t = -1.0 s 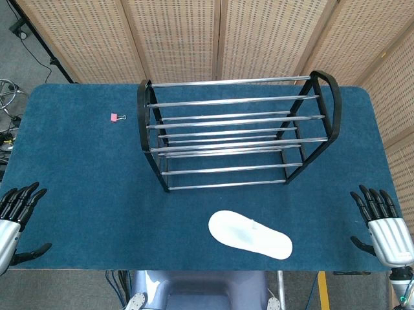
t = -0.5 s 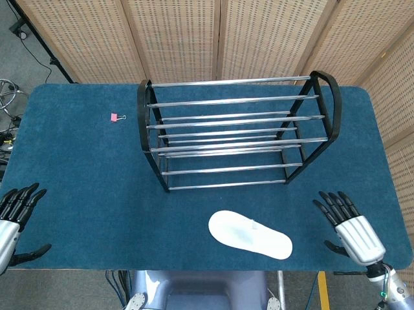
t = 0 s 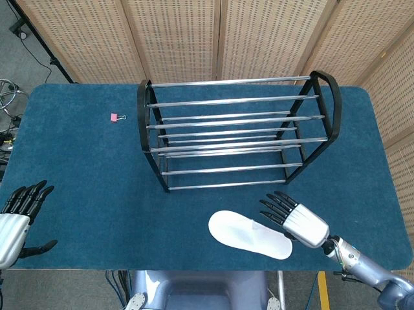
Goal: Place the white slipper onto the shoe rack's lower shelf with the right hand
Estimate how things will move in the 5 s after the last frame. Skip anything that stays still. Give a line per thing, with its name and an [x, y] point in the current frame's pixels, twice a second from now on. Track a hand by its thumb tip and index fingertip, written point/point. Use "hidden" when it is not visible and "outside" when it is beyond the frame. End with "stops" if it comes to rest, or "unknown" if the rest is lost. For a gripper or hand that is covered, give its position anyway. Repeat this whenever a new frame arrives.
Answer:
white slipper: [250, 235] [250, 235] [250, 235] [250, 233] [253, 225] [252, 216] [250, 206] [246, 199] [244, 190] [242, 184] [242, 176]
left robot hand: [57, 242]/[54, 187] [56, 235]/[50, 181] [54, 234]/[49, 180] [55, 235]/[49, 181] [56, 237]/[51, 182] [57, 238]/[52, 184] [56, 238]/[51, 184] [55, 238]/[49, 183] [53, 236]/[46, 181] stops
right robot hand: [285, 234]/[260, 212] [267, 234]/[241, 218] [252, 235]/[229, 223] [251, 235]/[231, 226] [257, 226]/[241, 214] [258, 215]/[243, 200] [254, 203]/[242, 186] [250, 193]/[241, 178] [248, 183]/[239, 167] [247, 177]/[240, 161] [247, 171]/[242, 154]

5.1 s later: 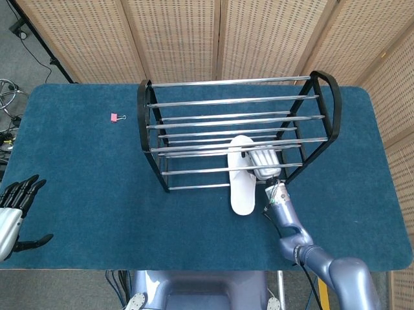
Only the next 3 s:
white slipper: [242, 174] [241, 166] stops
left robot hand: [53, 235]/[46, 180] [54, 236]/[48, 181] [54, 236]/[49, 181] [54, 237]/[48, 182] [54, 239]/[49, 184] [57, 243]/[53, 188] [59, 247]/[56, 192]
right robot hand: [248, 169]/[242, 152] [246, 160]/[243, 141] [242, 161]/[237, 139] [239, 167]/[235, 139] [240, 179]/[238, 150] [256, 200]/[249, 173] [276, 215]/[267, 189]

